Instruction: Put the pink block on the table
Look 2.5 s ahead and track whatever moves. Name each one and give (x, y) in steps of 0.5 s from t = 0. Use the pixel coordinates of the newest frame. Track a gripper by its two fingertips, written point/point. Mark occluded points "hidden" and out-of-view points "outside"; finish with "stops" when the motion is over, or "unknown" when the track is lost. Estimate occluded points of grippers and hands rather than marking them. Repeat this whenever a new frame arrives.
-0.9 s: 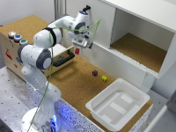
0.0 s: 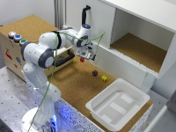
pink block: (82, 59) (83, 63) (84, 64) stops
gripper: (86, 57)/(82, 56) (85, 60)/(82, 59) (88, 62)/(84, 61) (87, 64)/(84, 62) stops

